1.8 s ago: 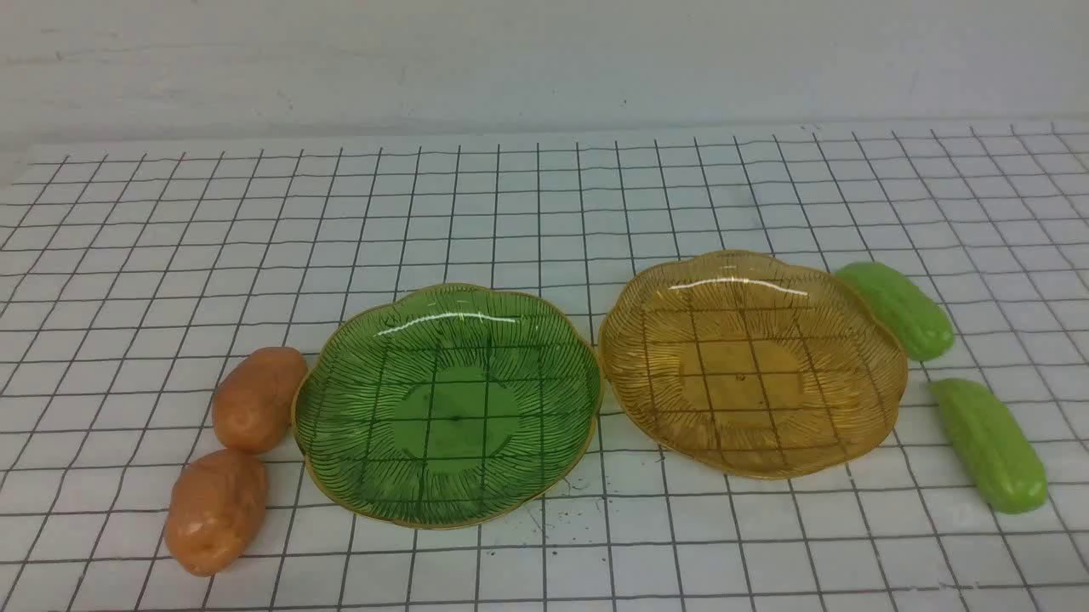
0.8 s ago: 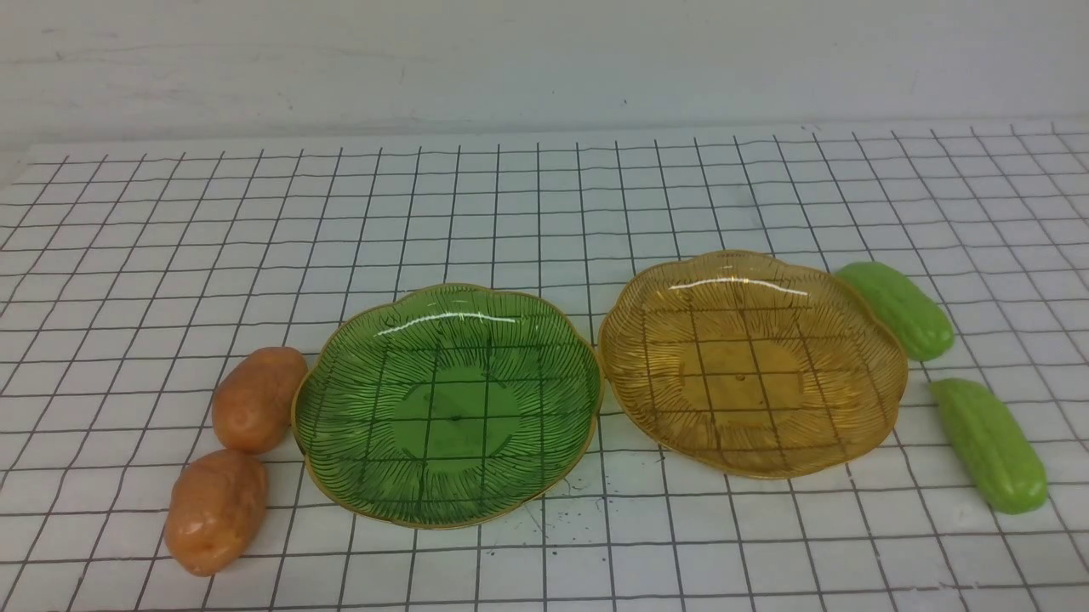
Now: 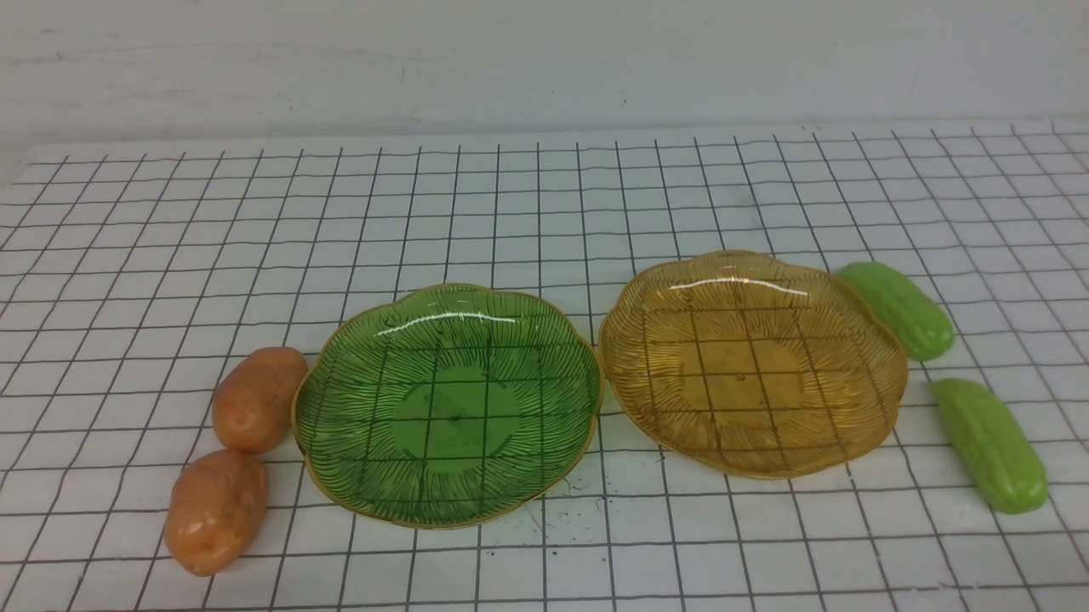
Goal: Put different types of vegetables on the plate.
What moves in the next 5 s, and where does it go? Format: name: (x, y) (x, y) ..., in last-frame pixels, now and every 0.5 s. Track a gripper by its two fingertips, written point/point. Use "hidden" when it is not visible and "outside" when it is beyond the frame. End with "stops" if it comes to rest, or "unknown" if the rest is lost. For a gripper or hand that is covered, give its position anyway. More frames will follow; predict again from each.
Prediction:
green gourd: (990, 444) (990, 444) (990, 444) (990, 444) (1005, 428) (1023, 408) (1041, 388) (926, 387) (778, 390) (744, 386) (738, 380)
robot's left gripper: outside (148, 592)/(148, 592) (58, 449)/(58, 449) (257, 565)/(257, 565) (279, 548)/(280, 548) (278, 541)/(278, 541) stops
robot's right gripper: outside outside outside (1068, 443)/(1076, 444) (1034, 434)/outside (981, 484)/(1065, 483) (1021, 478)/(1085, 476) (792, 338)/(842, 340) (727, 376)/(797, 371) (859, 277)/(936, 276) (928, 295)/(998, 298)

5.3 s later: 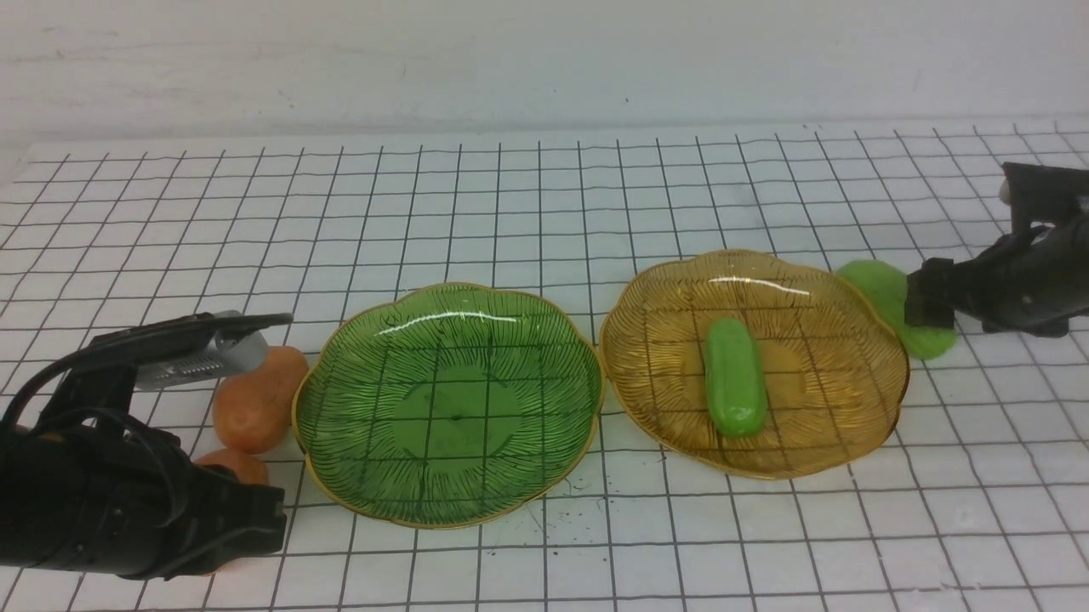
green gourd: (897, 309) (898, 303) (892, 289) (893, 291) (893, 290) (905, 281) (931, 271) (820, 351) (818, 367) (837, 367) (837, 367)
robot's left gripper: (276, 533)/(277, 533) (277, 535)/(277, 535) (277, 536)/(277, 535) (277, 537)/(278, 537) (277, 539)/(278, 539) (278, 541)/(279, 541) (279, 545)/(279, 545) (273, 548)/(304, 545) (252, 534)/(306, 531) (195, 526)/(254, 525) (170, 479)/(259, 485)
robot's right gripper: (915, 317)/(983, 321) (908, 329)/(973, 334) (932, 332)/(962, 331) (965, 259)/(995, 255) (894, 305)/(955, 276) (900, 318)/(943, 295) (949, 298)/(1005, 287) (803, 362)/(860, 367) (829, 380)/(915, 383) (989, 468)/(1044, 464) (1031, 470)/(1069, 465)

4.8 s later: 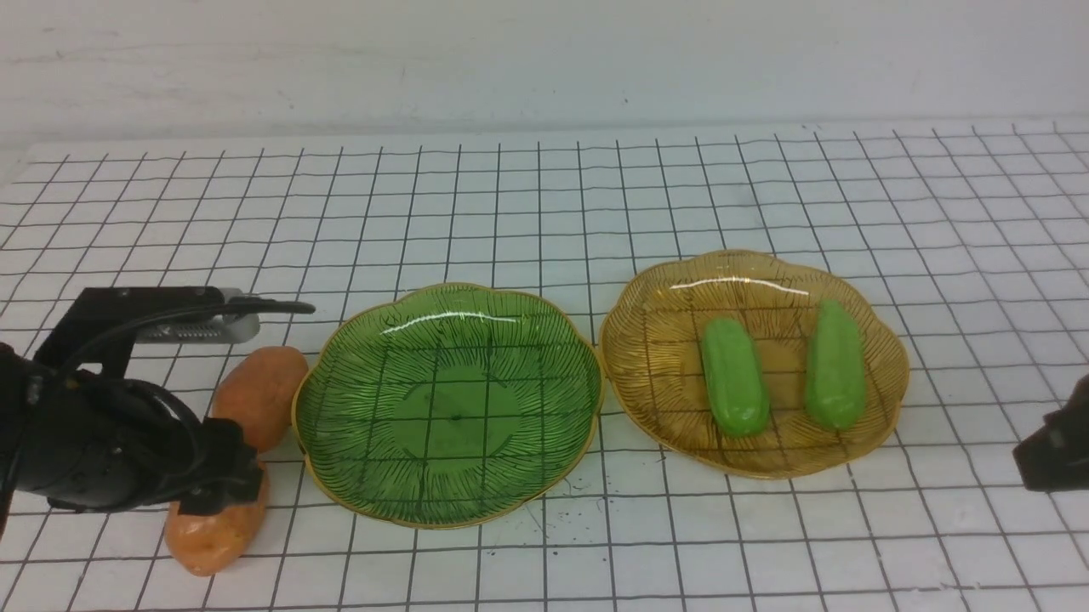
brown potato: (216, 512) (216, 512) (192, 530) (337, 426) (427, 394) (444, 398) (436, 393) (427, 388) (420, 383) stops
brown potato: (259, 400) (259, 400) (259, 400) (259, 400) (259, 400) (251, 387) (240, 366) (228, 345) (356, 351) (473, 391) (520, 422)
robot's left gripper: (177, 489)/(251, 492) (170, 486)/(255, 499) (166, 517)/(238, 522) (325, 351)/(390, 329) (361, 381)/(440, 370) (208, 320)/(281, 330) (228, 381)/(294, 379) (197, 376)/(257, 380) (374, 336)/(429, 332) (410, 335)/(483, 335) (425, 292)/(475, 292)
robot's right gripper: (1031, 469)/(1070, 463) (1024, 469)/(1061, 465) (1021, 469)/(1057, 465) (1020, 461)/(1056, 457) (1037, 460)/(1074, 455) (1036, 457)/(1073, 452) (1036, 456)/(1074, 450) (1034, 445)/(1071, 440) (1029, 431)/(1066, 426) (1081, 455)/outside outside

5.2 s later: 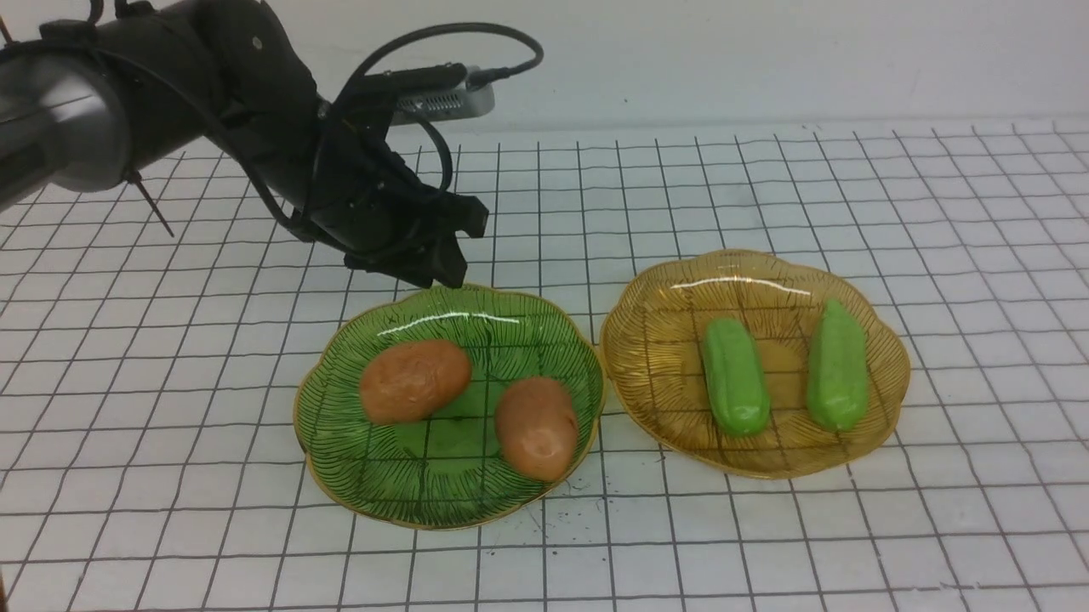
brown potato: (536, 428) (515, 431) (505, 431) stops
robot's left gripper: (437, 279)/(464, 279) (443, 277)/(443, 277) (439, 273)/(439, 273) (427, 248)/(427, 248) (352, 171)/(352, 171) (190, 251)/(190, 251) (108, 463)/(108, 463) (135, 510)/(135, 510) (83, 593)/(83, 593) outside outside

